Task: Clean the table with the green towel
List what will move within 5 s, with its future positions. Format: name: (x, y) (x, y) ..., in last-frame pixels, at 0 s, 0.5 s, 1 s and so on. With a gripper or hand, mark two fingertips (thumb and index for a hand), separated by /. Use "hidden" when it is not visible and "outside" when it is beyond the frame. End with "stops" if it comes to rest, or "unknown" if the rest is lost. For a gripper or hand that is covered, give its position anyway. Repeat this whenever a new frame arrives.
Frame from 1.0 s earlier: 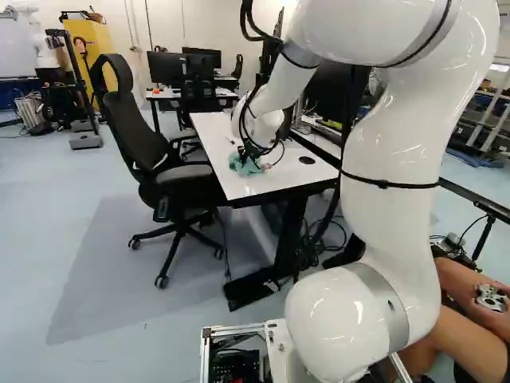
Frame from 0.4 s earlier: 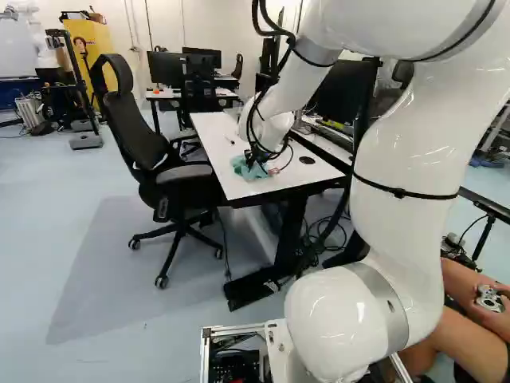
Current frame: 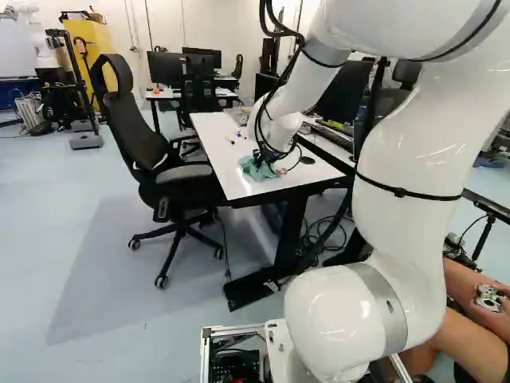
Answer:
green towel: (258, 168) (259, 167) (260, 166) (259, 167) (261, 167) (263, 168) (268, 167) (279, 166) (291, 165) (303, 164) (312, 162)
human hand on the left: (484, 290)/(477, 289) (484, 290)/(477, 289) (484, 290)/(477, 289) (484, 290)/(477, 289) (484, 289)/(477, 288) (484, 288)/(477, 288) (485, 290)/(477, 291) (489, 297)/(481, 300) (494, 310)/(486, 315) (503, 331)/(497, 339) outside
human hand on the right: (500, 299)/(473, 303) (500, 299)/(474, 303) (501, 301)/(474, 303) (502, 300)/(474, 303) (501, 300)/(474, 303) (500, 299)/(474, 303) (501, 301)/(474, 305) (505, 315)/(478, 315) (508, 336)/(483, 333) outside outside
robot's right gripper: (258, 168)/(263, 168) (258, 165)/(263, 165) (259, 162)/(263, 161) (258, 163)/(263, 163) (260, 165)/(266, 165) (261, 164)/(266, 164) (267, 164)/(272, 164) (278, 162)/(283, 162) (290, 161)/(295, 162) (301, 161)/(306, 162) (310, 158)/(315, 159)

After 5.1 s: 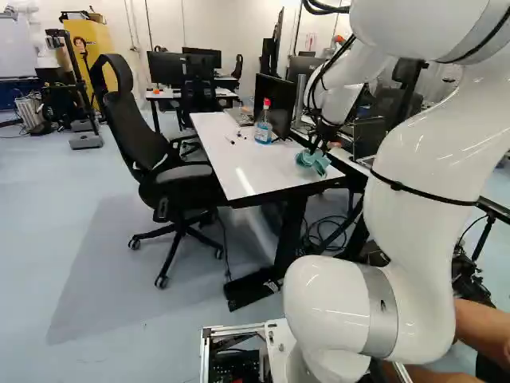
robot's right gripper: (311, 158)/(316, 158) (316, 154)/(321, 155) (319, 153)/(324, 153) (310, 149)/(335, 153) (308, 148)/(338, 153) (307, 148)/(337, 153) (303, 149)/(332, 153) (296, 151)/(325, 155) (286, 154)/(316, 157) (276, 160)/(307, 162) (268, 166)/(301, 167)

